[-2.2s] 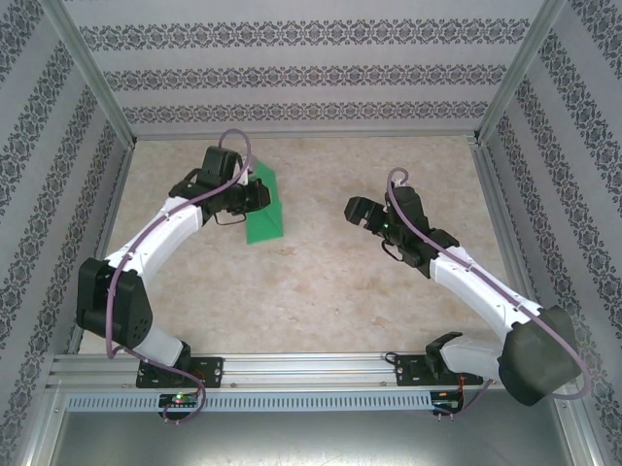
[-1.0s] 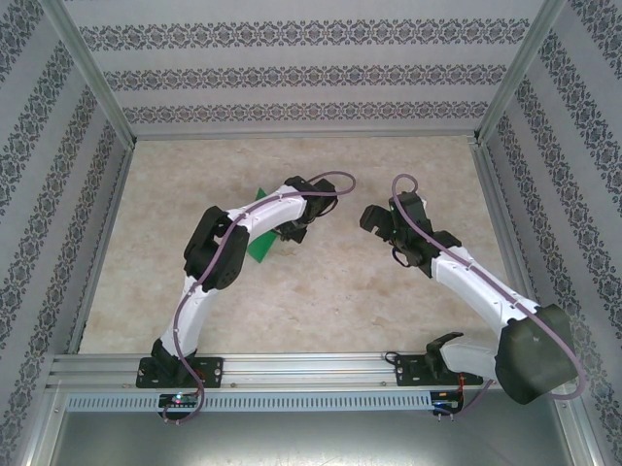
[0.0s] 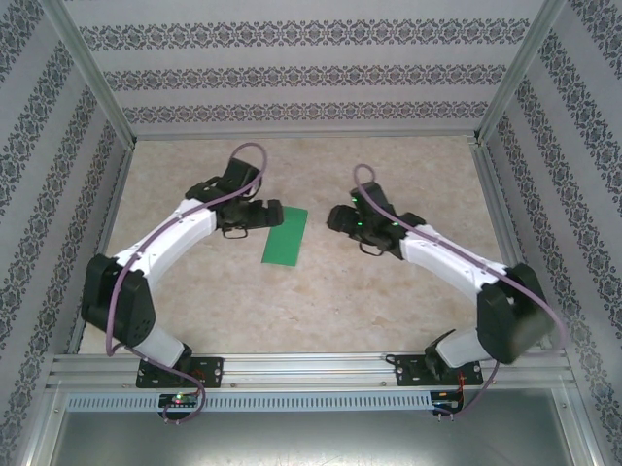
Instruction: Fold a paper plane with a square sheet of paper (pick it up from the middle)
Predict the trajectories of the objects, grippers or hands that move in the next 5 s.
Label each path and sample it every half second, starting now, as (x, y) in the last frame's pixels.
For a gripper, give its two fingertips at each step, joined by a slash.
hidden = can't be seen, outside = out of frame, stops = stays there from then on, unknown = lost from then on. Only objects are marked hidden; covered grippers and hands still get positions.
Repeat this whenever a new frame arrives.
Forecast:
green paper sheet: (286, 235) (286, 235) (286, 236) (292, 240) (312, 252) stops
robot's left gripper: (243, 222)/(277, 218) (211, 233)/(243, 222) (208, 233)/(240, 221) (210, 234)/(242, 222) (243, 234)/(267, 223) (298, 243)/(308, 241) (300, 249)/(305, 248) stops
robot's right gripper: (335, 220)/(356, 228) (266, 233)/(275, 235) (259, 242)/(267, 244) (271, 252)/(280, 253) (294, 268)/(311, 268) (330, 246)/(351, 253) (328, 256)/(344, 261) (328, 259)/(342, 262) (329, 268)/(342, 271) (326, 271)/(336, 275) (330, 269)/(336, 272)

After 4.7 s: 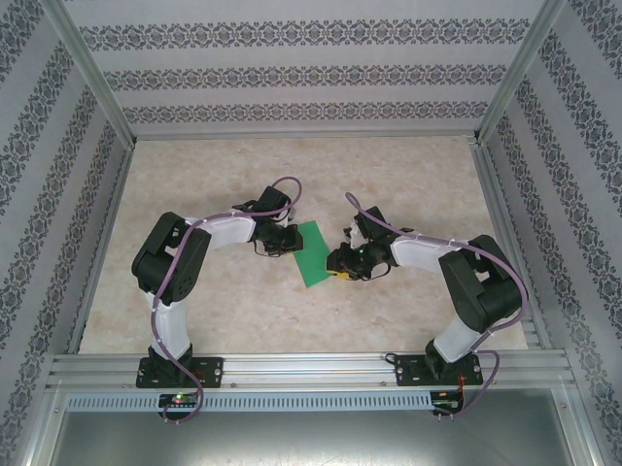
robot's right gripper: (327, 270)/(334, 274) (333, 270)/(337, 272) (332, 274)/(332, 274) (317, 270)/(318, 272) (316, 269)/(323, 276) (321, 273)/(325, 278) (317, 266)/(317, 266) (307, 259)/(307, 259) (303, 258)/(303, 258) stops

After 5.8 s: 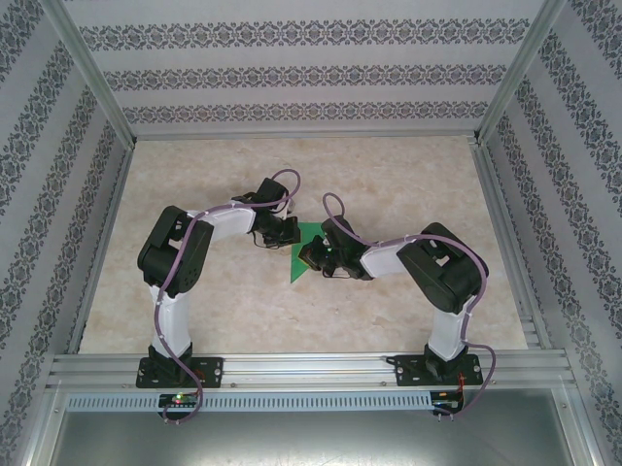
robot's left gripper: (297, 242)/(298, 242) (297, 242)/(298, 242) (297, 242)/(298, 242) (297, 242)/(298, 242) (296, 242)/(298, 242) (273, 227)/(278, 225) (275, 239)/(277, 238) (291, 253)/(291, 252) stops

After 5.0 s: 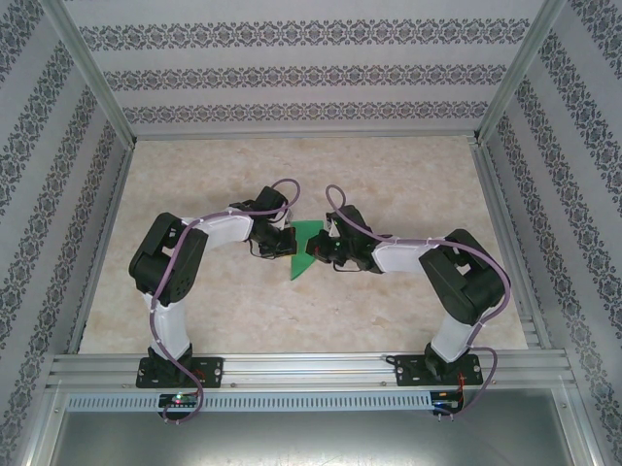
robot's left gripper: (293, 254)/(294, 254) (293, 254)/(294, 254) (293, 254)/(294, 254) (293, 254)/(294, 254) (293, 254)/(293, 254) (293, 254)/(293, 254) (293, 254)/(293, 254) (293, 254)/(294, 254) (293, 254)/(294, 254) (294, 250)/(295, 250) (303, 267)/(303, 267)
robot's right gripper: (307, 250)/(307, 250) (304, 251)/(304, 251) (309, 259)/(309, 259) (309, 251)/(309, 251) (316, 254)/(316, 254) (332, 245)/(332, 245) (317, 250)/(317, 250) (327, 243)/(327, 243) (310, 254)/(310, 254) stops

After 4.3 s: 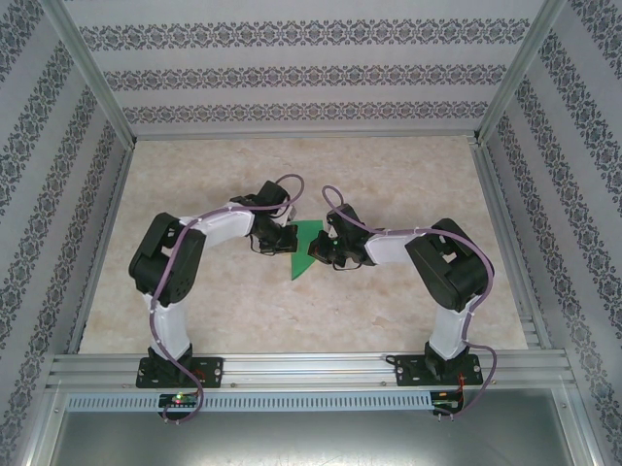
robot's left gripper: (294, 251)/(294, 251) (301, 263)/(301, 262) (303, 269)/(304, 269) (302, 273)/(303, 273) (293, 282)/(293, 282) (284, 280)/(285, 280) (295, 274)/(295, 274) (295, 276)/(296, 276) (295, 276)/(296, 276) (293, 277)/(294, 276) (288, 274)/(289, 274)
robot's right gripper: (311, 254)/(311, 254) (311, 254)/(311, 254) (311, 254)/(311, 254) (311, 254)/(311, 254) (311, 255)/(311, 255) (313, 258)/(313, 258) (314, 259)/(314, 259) (313, 261)/(313, 261) (305, 271)/(305, 271) (318, 262)/(318, 262) (326, 249)/(326, 249)

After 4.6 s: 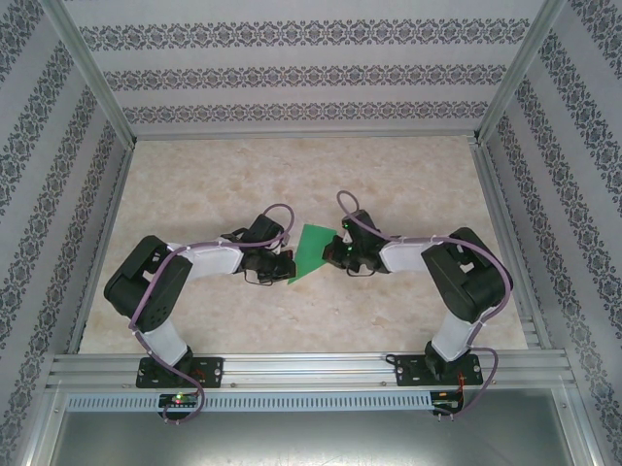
robot's left gripper: (293, 276)/(293, 276) (288, 274)/(289, 274) (292, 274)/(292, 274) (295, 273)/(296, 273) (283, 283)/(283, 283) (283, 263)/(289, 263) (299, 252)/(302, 252) (298, 252)/(300, 252) (298, 253)/(299, 253) (297, 254)/(299, 254) (279, 235)/(295, 234)
robot's right gripper: (325, 257)/(325, 257) (315, 254)/(315, 254) (306, 263)/(306, 263) (305, 263)/(305, 263) (309, 262)/(309, 262) (313, 249)/(317, 251) (331, 233)/(349, 243) (322, 248)/(338, 258) (313, 245)/(324, 254) (310, 250)/(317, 255) (319, 251)/(319, 251)

